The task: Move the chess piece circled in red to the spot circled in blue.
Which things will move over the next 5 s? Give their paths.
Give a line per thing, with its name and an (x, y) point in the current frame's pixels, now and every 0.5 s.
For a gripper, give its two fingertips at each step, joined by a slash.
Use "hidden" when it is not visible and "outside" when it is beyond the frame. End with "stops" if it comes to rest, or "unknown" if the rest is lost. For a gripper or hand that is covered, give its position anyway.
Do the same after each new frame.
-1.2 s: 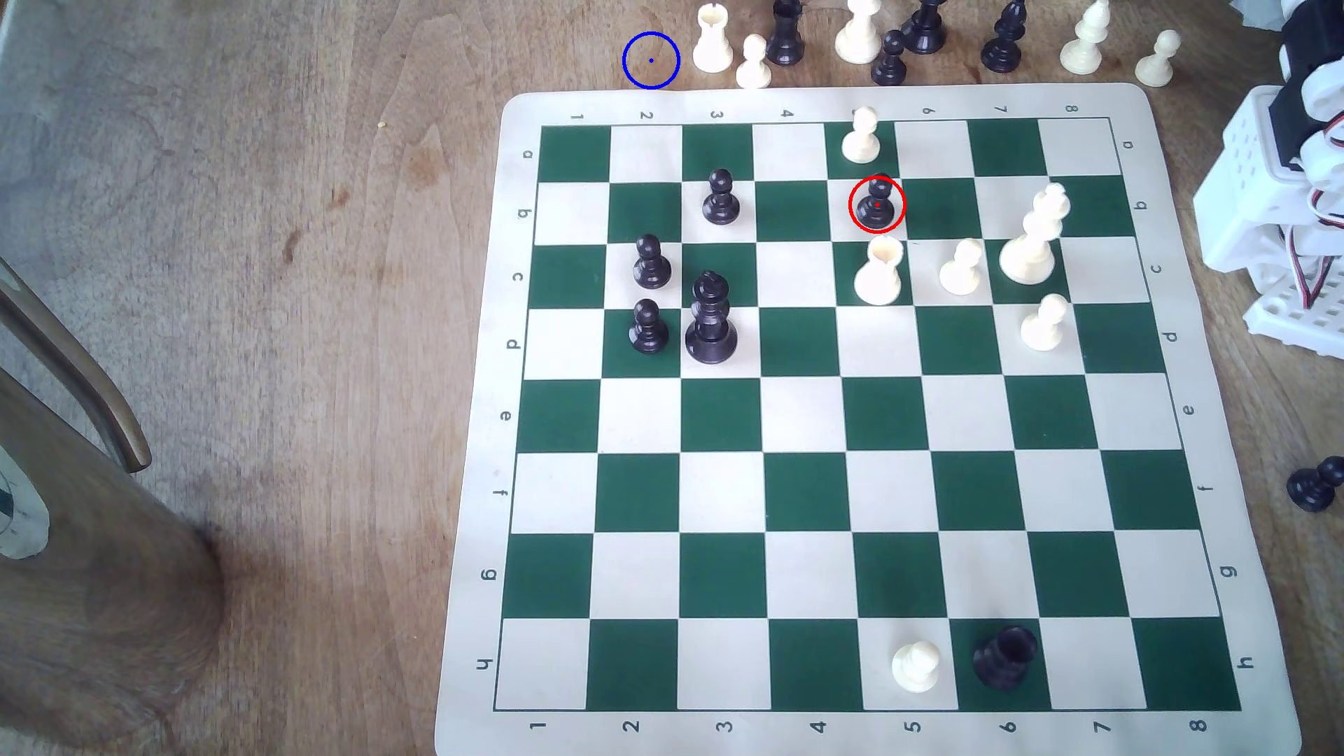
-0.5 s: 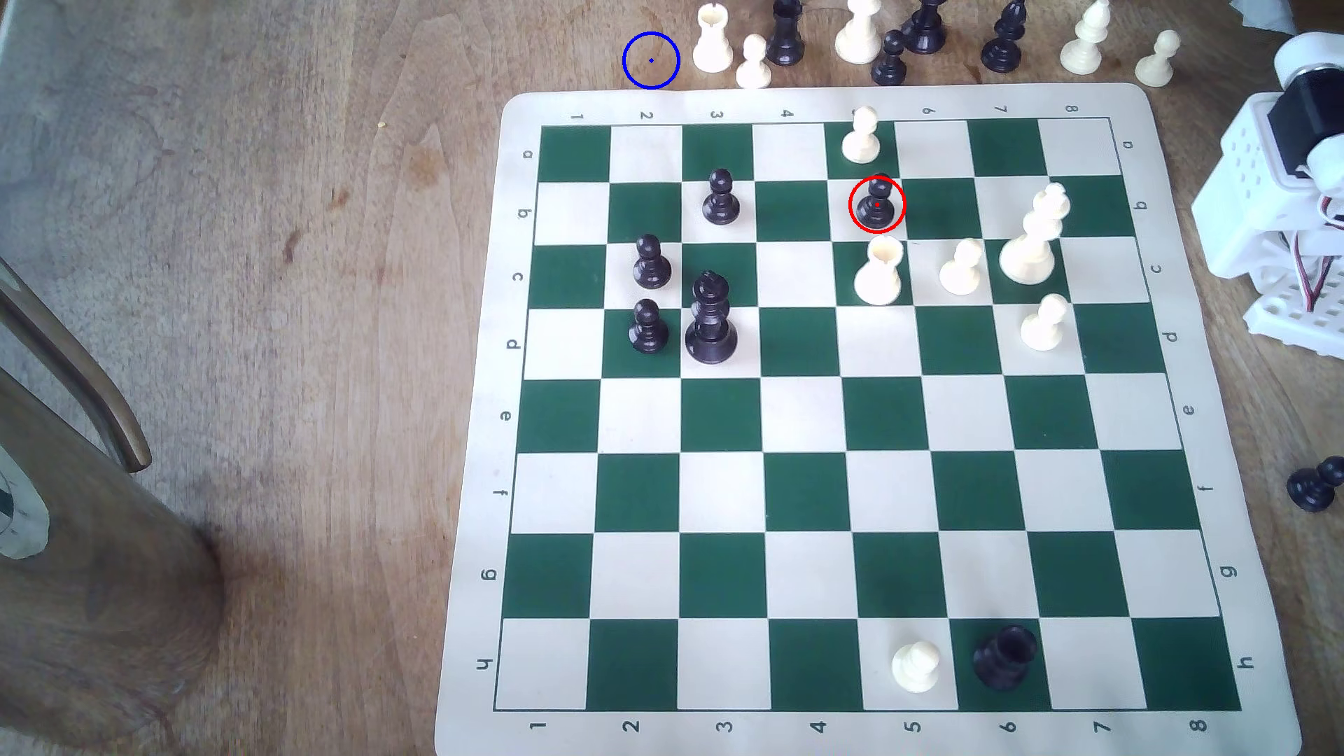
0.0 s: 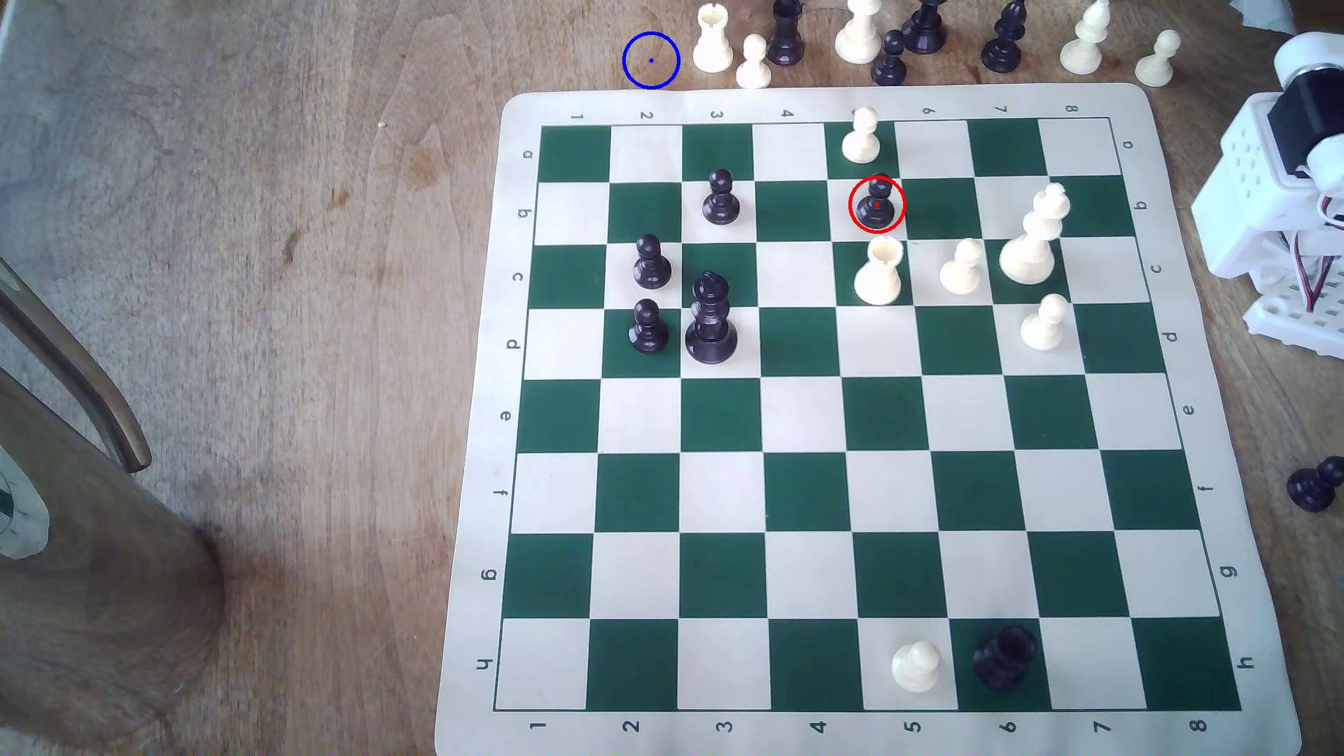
black pawn: (876, 204) (876, 204) (876, 204) (876, 204) (876, 204) (876, 204) (876, 204) (876, 204) (869, 186) (836, 100) (745, 46)
gripper: outside outside (937, 100)/(938, 97) (913, 155)/(923, 133) (876, 169)/(888, 147) (870, 191)/(882, 169) (869, 201)/(881, 179) (863, 210)/(873, 190) (871, 212)/(875, 203) (872, 139)/(876, 130) (714, 46)/(720, 37)

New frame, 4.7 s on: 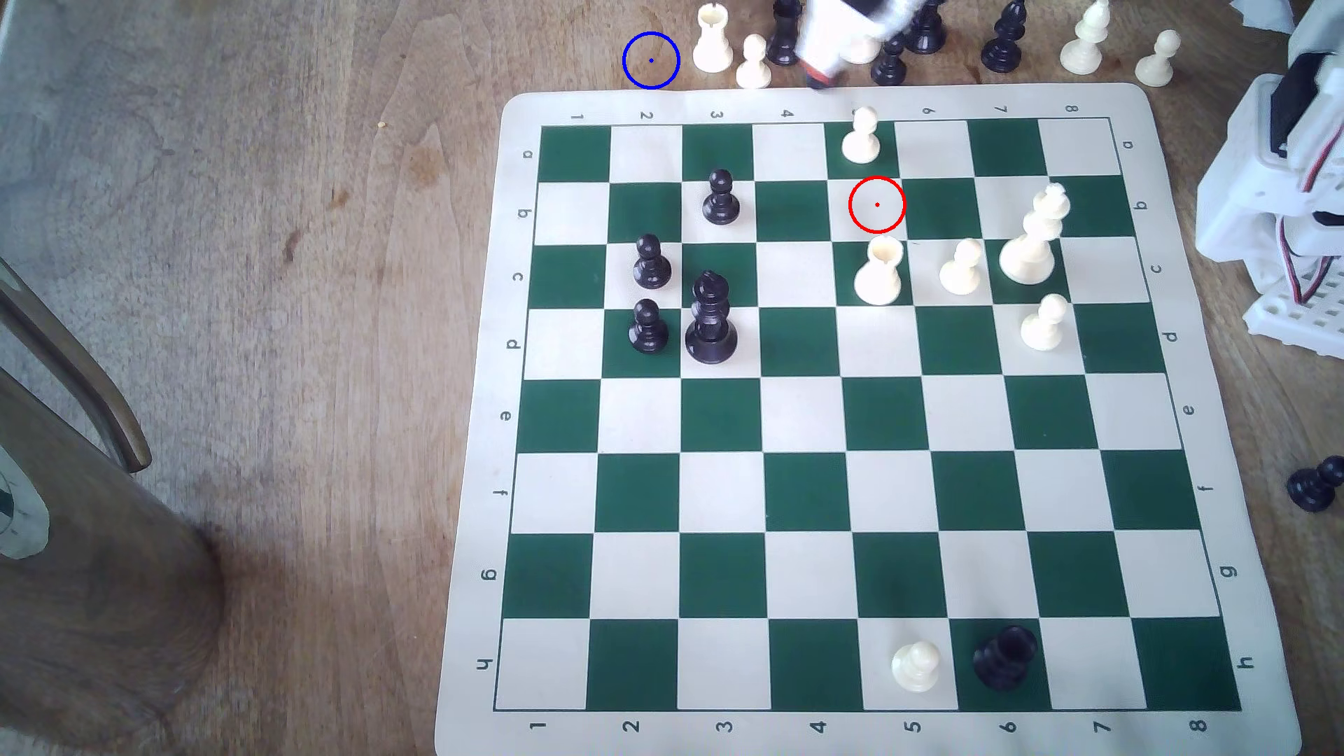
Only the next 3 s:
black pawn: (823, 65) (693, 34) (649, 13) (650, 46) (649, 61) stops
gripper: (809, 68)/(814, 59) (697, 37)/(703, 29) (658, 15)/(663, 8) (662, 50)/(667, 43) (655, 61)/(662, 54) (647, 57)/(667, 36) (651, 57)/(680, 26)

